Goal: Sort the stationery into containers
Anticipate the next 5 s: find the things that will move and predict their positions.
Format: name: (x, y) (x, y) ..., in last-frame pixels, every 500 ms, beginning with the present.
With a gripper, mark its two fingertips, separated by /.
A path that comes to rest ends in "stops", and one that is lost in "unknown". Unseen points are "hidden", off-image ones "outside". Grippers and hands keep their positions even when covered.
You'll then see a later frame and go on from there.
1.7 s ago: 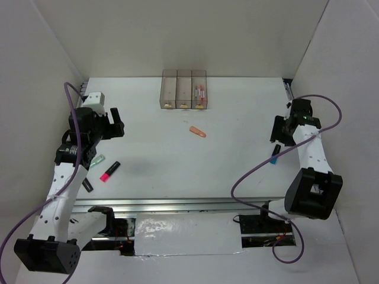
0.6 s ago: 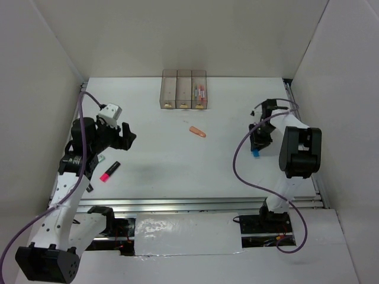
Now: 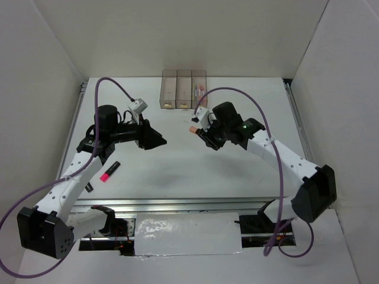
blue-capped black highlighter: hidden hidden (197, 152) (194, 152) (192, 147) (186, 125) (179, 91) hidden (180, 96) stops
robot's left gripper: (162, 136)/(167, 141) (175, 142)/(181, 144) (183, 147)/(189, 151) (183, 150)/(188, 153) (187, 151)/(188, 152) (175, 133)/(176, 133) (177, 92)/(179, 92) (183, 87)/(185, 87) (176, 82)/(189, 83) (119, 64)/(138, 71) (100, 153)/(108, 157)
robot's right gripper: (208, 144)/(211, 139) (207, 144)/(208, 138) (202, 153)/(202, 147) (200, 151)/(200, 145) (200, 151)/(200, 145) (207, 147)/(213, 126) (231, 138)/(247, 124) (229, 140)/(246, 129) (228, 139)/(245, 129) (221, 138)/(237, 128) (207, 153)/(220, 142)

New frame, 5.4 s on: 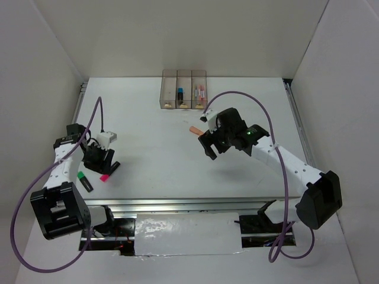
pink-capped black highlighter: (110, 171) (110, 171) (111, 167) (134, 152) (176, 160) (183, 184) (184, 188) (184, 190) (183, 190) (178, 148) (172, 86)
robot's left gripper: (101, 169)/(110, 173) (101, 170)/(110, 173) (104, 171)/(109, 173) (133, 147)/(137, 150) (175, 163)/(176, 166) (180, 187)/(179, 190) (180, 190)/(180, 193) (180, 190)/(180, 193) (180, 189)/(179, 193) (140, 127)/(151, 133) (103, 127)/(119, 126)
robot's right gripper: (206, 153)/(219, 141) (208, 152)/(220, 140) (209, 149)/(222, 137) (222, 136)/(231, 124) (192, 159)/(193, 152) (192, 180)/(190, 173) (199, 193)/(195, 183) (197, 192)/(194, 185) (193, 188)/(192, 186) (194, 179)/(194, 177) (176, 93)/(178, 92)

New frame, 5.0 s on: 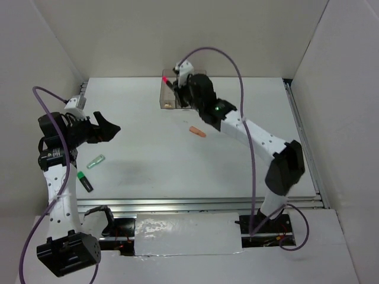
pink-capped black highlighter: (171, 86) (186, 81) (184, 85) hidden (186, 94) (186, 94) (186, 94) (186, 94) (186, 94) (186, 94) hidden
green-capped black highlighter: (85, 182) (85, 182) (85, 182) (85, 182) (85, 182) (85, 182) (85, 182) (85, 181) (89, 171) (100, 112) (128, 99)
robot's left gripper: (103, 127)/(119, 126) (94, 133)/(112, 132) (97, 140)/(114, 138) (94, 142)/(112, 141) (66, 157)/(83, 151) (63, 176)/(77, 169) (74, 184)/(86, 177) (81, 181)/(89, 178) (87, 171)/(94, 169) (99, 103)/(104, 100) (126, 98)/(126, 92)
robot's right gripper: (176, 93)/(178, 92) (184, 87)/(185, 87) (187, 92)/(188, 92) (180, 88)/(192, 88) (181, 88)/(194, 88) (202, 80)/(215, 79) (204, 81)/(217, 81) (207, 81)/(219, 81) (208, 83)/(219, 82) (198, 85)/(208, 80) (154, 115)/(161, 105)

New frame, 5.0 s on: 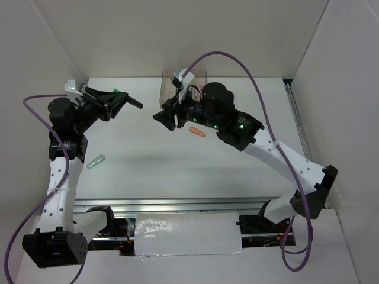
green-capped black highlighter: (128, 99) (128, 100) (128, 101) (126, 100) (125, 100) (132, 100) (144, 98) (167, 86) (182, 78) (182, 79) hidden
robot's left gripper: (126, 98)/(126, 92) (126, 99)/(124, 93) (126, 101)/(125, 95) (125, 100)/(124, 94) (124, 100)/(123, 94) (127, 102)/(126, 96) (129, 107)/(126, 90) (104, 95)/(115, 83) (89, 110)/(108, 101) (89, 117)/(108, 108) (89, 123)/(108, 115)
robot's right gripper: (154, 115)/(161, 105) (141, 113)/(150, 105) (134, 114)/(141, 106) (134, 108)/(139, 104) (132, 109)/(139, 102) (132, 109)/(136, 105) (135, 108)/(136, 106) (171, 88)/(173, 87) (183, 85)/(184, 85) (182, 83)/(184, 83) (179, 85)/(188, 84)

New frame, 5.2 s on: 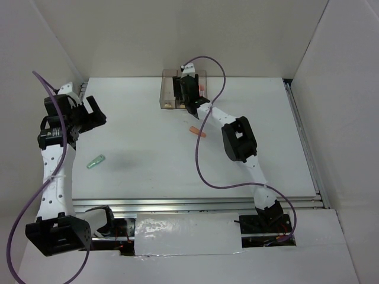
pale green translucent correction tape: (96, 162) (96, 162) (96, 162) (95, 162) (107, 143) (133, 107) (161, 84) hidden hidden (170, 98) (170, 98)
robot's left gripper: (84, 123)/(104, 116) (82, 150)/(97, 152) (86, 160)/(94, 162) (87, 159)/(95, 162) (90, 161)/(93, 164) (119, 133)/(122, 135) (166, 81)/(170, 82) (170, 86)/(174, 86) (165, 81)/(176, 82) (149, 72)/(163, 73) (152, 98)/(165, 103)
robot's right gripper: (178, 86)/(191, 85) (186, 78)/(195, 76) (200, 118)/(204, 117) (208, 115)/(211, 114) (209, 117)/(212, 116) (215, 129)/(217, 129) (220, 131)/(222, 131) (220, 131)/(223, 131) (204, 127)/(209, 126) (194, 126)/(199, 124) (194, 133)/(202, 129)

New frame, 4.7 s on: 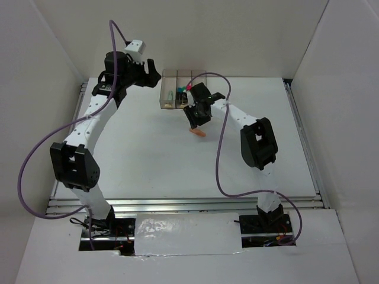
orange translucent correction tape: (198, 131) (198, 131) (196, 131) (172, 115) (161, 117) hidden hidden hidden hidden (156, 89) hidden
robot's left gripper: (146, 73)/(161, 77) (155, 104)/(166, 111) (146, 115)/(156, 119) (139, 112)/(150, 112) (137, 104)/(142, 102) (147, 110)/(152, 108) (149, 117)/(153, 115) (152, 116)/(154, 115) (153, 113)/(155, 112) (154, 86)/(156, 85) (165, 78)/(168, 78)
robot's right gripper: (192, 128)/(199, 125) (195, 135)/(202, 130) (197, 135)/(200, 133) (177, 121)/(180, 119) (166, 121)/(169, 118) (160, 122)/(162, 119) (160, 122)/(162, 119) (159, 123)/(161, 120) (158, 124)/(163, 117) (181, 111)/(193, 102) (210, 114)/(222, 110)

